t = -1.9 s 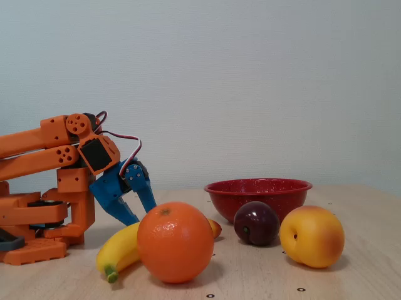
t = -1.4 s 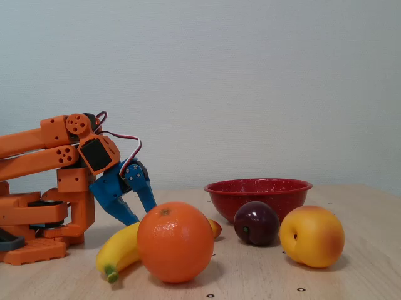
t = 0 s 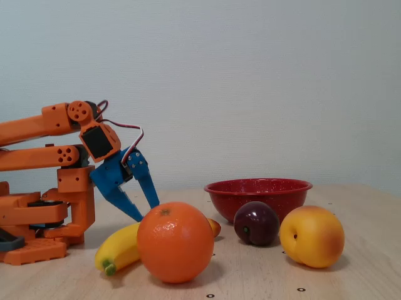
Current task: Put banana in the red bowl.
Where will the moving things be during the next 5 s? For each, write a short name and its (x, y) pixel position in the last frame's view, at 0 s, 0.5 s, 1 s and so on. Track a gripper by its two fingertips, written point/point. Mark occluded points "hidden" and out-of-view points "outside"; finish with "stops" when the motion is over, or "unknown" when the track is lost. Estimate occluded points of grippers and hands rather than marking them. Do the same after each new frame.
yellow banana: (149, 242) (149, 242) (149, 242) (149, 242) (149, 242) (149, 242) (149, 242) (149, 243) (151, 244) (157, 244) (164, 244)
orange: (175, 242) (175, 242) (175, 242) (175, 242) (175, 242) (175, 242) (175, 242) (175, 242) (175, 242) (250, 245) (343, 248)
yellow peach: (312, 237) (312, 237) (312, 237) (312, 237) (312, 237) (312, 237) (312, 237) (312, 237) (312, 237) (332, 235) (357, 233)
gripper: (146, 232)/(147, 232) (142, 223)/(154, 218) (142, 207)/(168, 196) (131, 208)/(165, 204) (122, 217)/(165, 221) (119, 218)/(161, 231) (124, 223)/(167, 239) (131, 235)/(175, 251) (136, 243)/(180, 258) (149, 249)/(191, 259) (151, 250)/(176, 256)

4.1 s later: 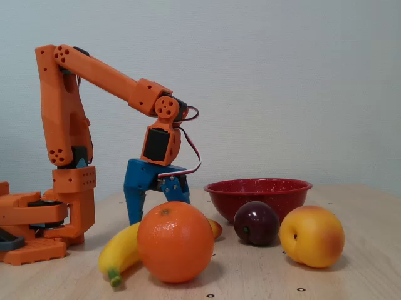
yellow banana: (151, 244) (158, 244) (165, 244) (166, 245) (163, 235) (186, 194) (219, 146) (225, 127) (236, 141) (258, 166) (268, 164)
orange: (175, 242) (268, 245) (361, 248) hidden hidden hidden hidden hidden hidden hidden hidden
yellow peach: (312, 237) (337, 235) (362, 232) hidden hidden hidden hidden hidden hidden hidden hidden
gripper: (138, 244)/(183, 259) (150, 249)/(184, 257) (151, 250)/(176, 256) (150, 251)/(174, 257) (148, 243)/(171, 250) (167, 213)/(192, 213) (205, 152)/(227, 141) (200, 135)/(219, 125) (205, 157)/(224, 150) (230, 181)/(244, 172) (245, 183)/(257, 173)

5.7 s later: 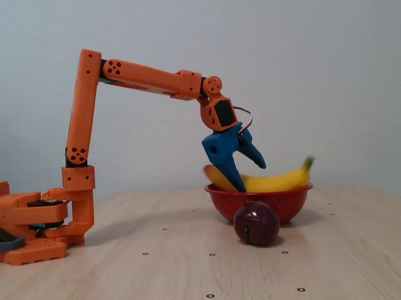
yellow banana: (260, 183) (264, 182) (251, 184) stops
gripper: (243, 190)/(265, 172) (244, 189)/(266, 171) (245, 167)/(245, 167) (235, 141)/(235, 141) (203, 166)/(203, 166) (178, 192)/(178, 192) (162, 228)/(162, 228) (153, 242)/(153, 242) stops

